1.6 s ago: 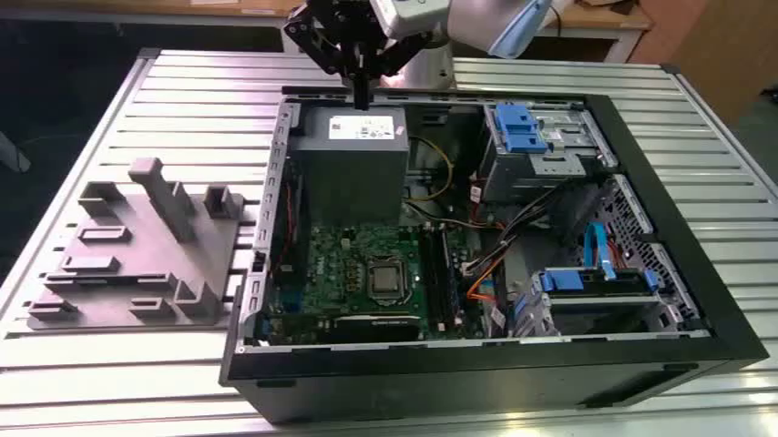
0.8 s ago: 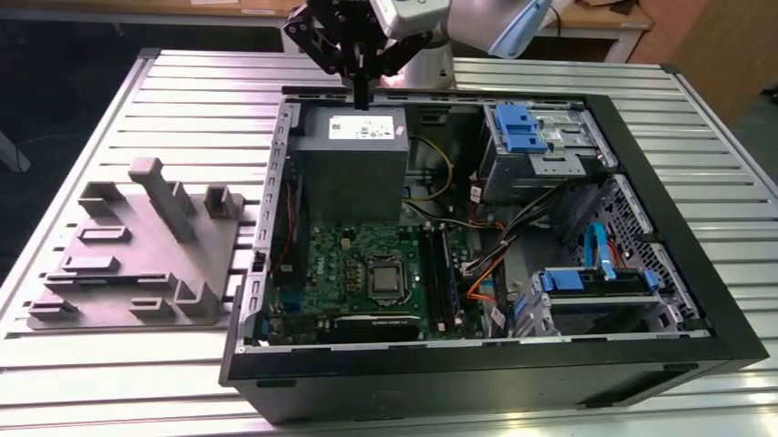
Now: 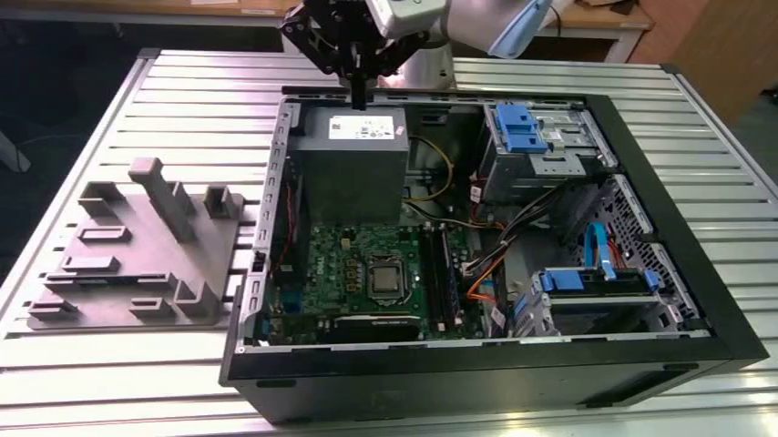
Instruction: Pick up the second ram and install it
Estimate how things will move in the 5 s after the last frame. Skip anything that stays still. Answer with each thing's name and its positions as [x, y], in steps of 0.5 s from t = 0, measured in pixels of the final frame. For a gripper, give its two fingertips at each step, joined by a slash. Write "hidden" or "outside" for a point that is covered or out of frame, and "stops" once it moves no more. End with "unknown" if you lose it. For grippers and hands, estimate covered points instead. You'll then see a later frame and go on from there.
gripper: [360, 113]/[360, 113] [349, 113]/[349, 113] [335, 113]/[335, 113] [320, 113]/[320, 113] [305, 113]/[305, 113] [289, 113]/[289, 113] [275, 113]/[275, 113] [260, 113]/[260, 113] [244, 113]/[244, 113] [229, 114]/[229, 114] [214, 114]/[214, 114]

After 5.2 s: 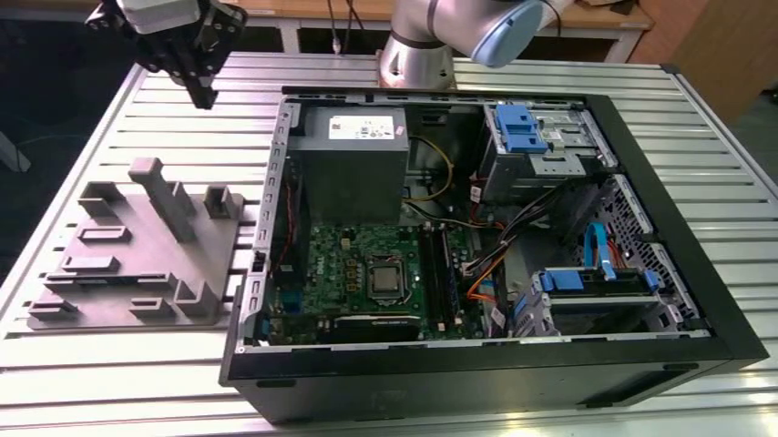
gripper: [209, 114]/[209, 114] [201, 115]/[201, 115] [196, 118]/[196, 118] [190, 123]/[190, 123] [187, 125]/[187, 125] [185, 126]/[185, 126] [177, 129]/[177, 129] [168, 134]/[168, 134] [159, 139]/[159, 139] [151, 145]/[151, 145] [144, 151]/[144, 151]

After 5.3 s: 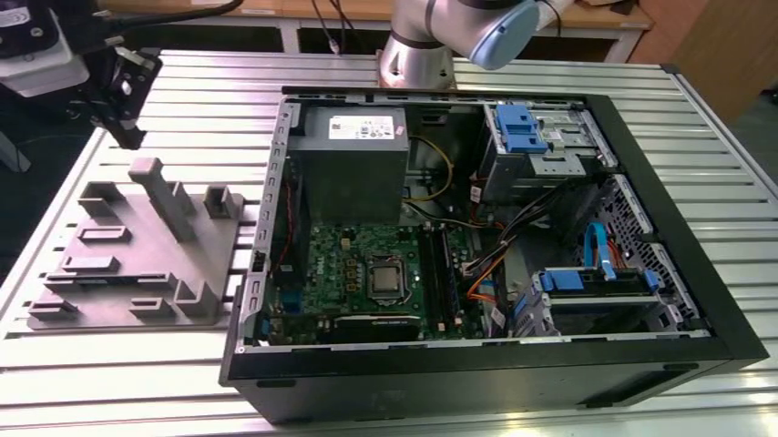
gripper: [140, 154]/[140, 154] [133, 159]/[133, 159] [126, 165]/[126, 165] [118, 170]/[118, 170] [113, 176]/[113, 176] [108, 182]/[108, 182] [104, 187]/[104, 187] [102, 193]/[102, 193] [100, 198]/[100, 198] [98, 204]/[98, 204] [98, 209]/[98, 209]

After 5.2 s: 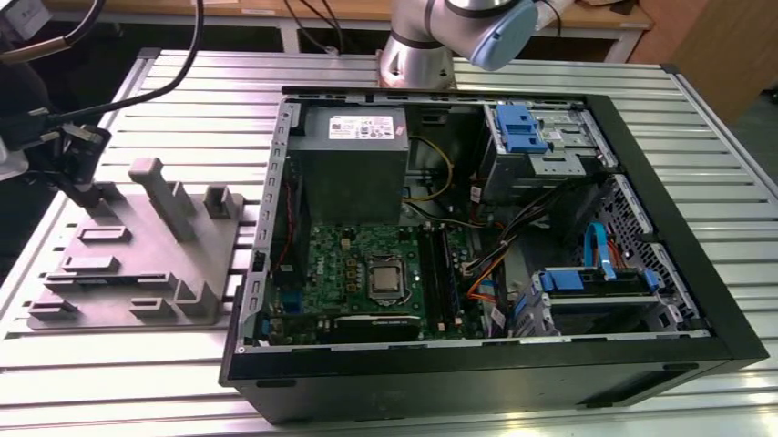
gripper: [99, 211]/[99, 211] [100, 216]/[100, 216] [98, 220]/[98, 220] [95, 224]/[95, 224] [92, 230]/[92, 230] stops

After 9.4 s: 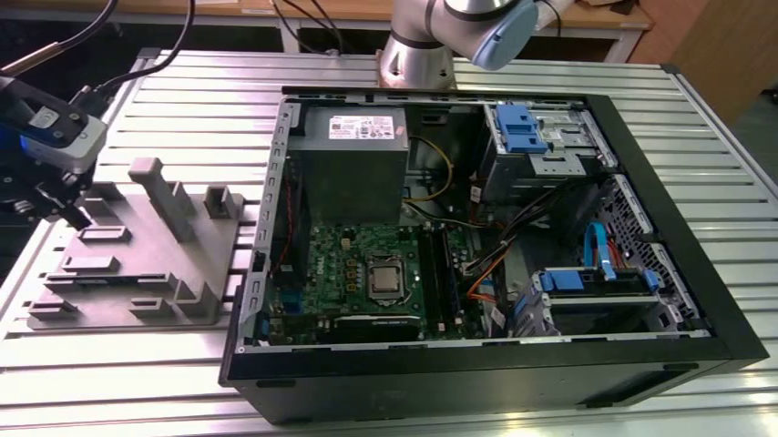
gripper: [87, 233]/[87, 233] [87, 233]/[87, 233] [87, 235]/[87, 235] [87, 236]/[87, 236] [87, 238]/[87, 238] [87, 239]/[87, 239] [87, 241]/[87, 241] [87, 243]/[87, 243] [87, 244]/[87, 244] [88, 249]/[88, 249] [89, 256]/[89, 256]

